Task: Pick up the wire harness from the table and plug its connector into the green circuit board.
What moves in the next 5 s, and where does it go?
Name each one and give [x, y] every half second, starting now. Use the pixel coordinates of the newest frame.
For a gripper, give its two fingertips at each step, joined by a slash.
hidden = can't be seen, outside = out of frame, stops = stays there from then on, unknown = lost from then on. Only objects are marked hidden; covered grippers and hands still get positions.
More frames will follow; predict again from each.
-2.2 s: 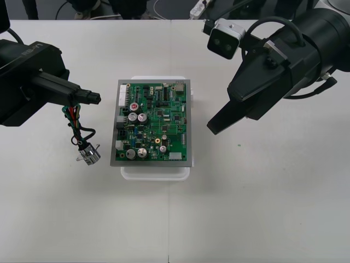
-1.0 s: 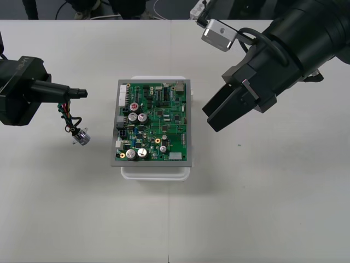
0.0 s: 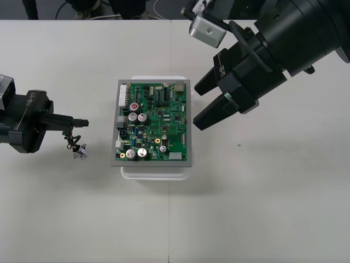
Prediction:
wire harness: [75, 138] [77, 141] [84, 138] [91, 135] [94, 135] [98, 135] [100, 136] stops
robot's left gripper: [69, 127]/[69, 126] [71, 133]/[71, 132] [79, 130]/[79, 130] [87, 127]/[87, 127] [91, 127]/[91, 126] [94, 128]/[94, 127] [97, 128]/[97, 128] [98, 129]/[98, 128] stops
robot's right gripper: [197, 121]/[197, 91] [194, 129]/[197, 93] [194, 133]/[198, 91] [184, 123]/[190, 79] [182, 123]/[189, 79] [182, 129]/[186, 85] [181, 130]/[184, 86] [175, 137]/[177, 92] [170, 134]/[173, 90] [167, 132]/[170, 88] [168, 129]/[172, 85]

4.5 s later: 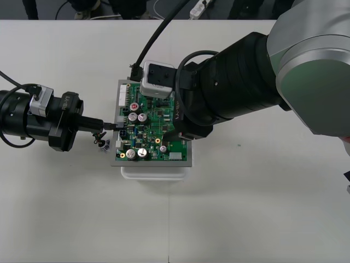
wire harness: [102, 137] [103, 137] [103, 136] [103, 135] [105, 135] [108, 134] stops
robot's left gripper: [99, 130]/[100, 129] [100, 130]/[100, 129] [100, 128]/[101, 128] [101, 128]/[101, 127] [103, 129]/[103, 128] [106, 130]/[106, 129] [106, 130]/[106, 129] [106, 130]/[106, 129] [102, 137]/[107, 121] [86, 147]/[98, 108] [69, 142]/[81, 103]

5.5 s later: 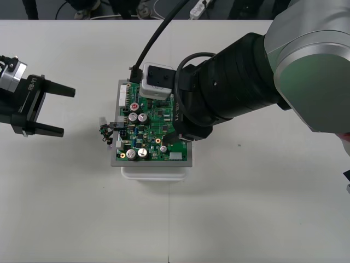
robot's left gripper: [60, 132]/[72, 97] [66, 121]/[78, 83] [78, 117]/[88, 81] [86, 114]/[92, 77] [95, 110]/[100, 71] [98, 113]/[101, 74] [96, 129]/[100, 89] [88, 129]/[93, 88] [85, 127]/[90, 86] [87, 120]/[91, 80] [87, 117]/[91, 77]
robot's right gripper: [167, 135]/[169, 91] [173, 125]/[176, 81] [195, 123]/[199, 79] [223, 121]/[225, 77] [243, 124]/[246, 79] [254, 132]/[257, 87] [261, 144]/[261, 98] [270, 147]/[267, 100] [273, 149]/[270, 103] [274, 148]/[271, 104] [273, 141]/[272, 97]

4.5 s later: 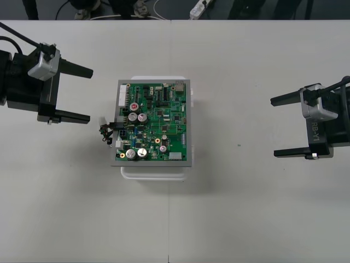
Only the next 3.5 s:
robot's right gripper: [274, 148]/[271, 104] [273, 141]/[272, 97] [273, 139]/[273, 96] [273, 135]/[273, 92] [270, 134]/[270, 92] stops

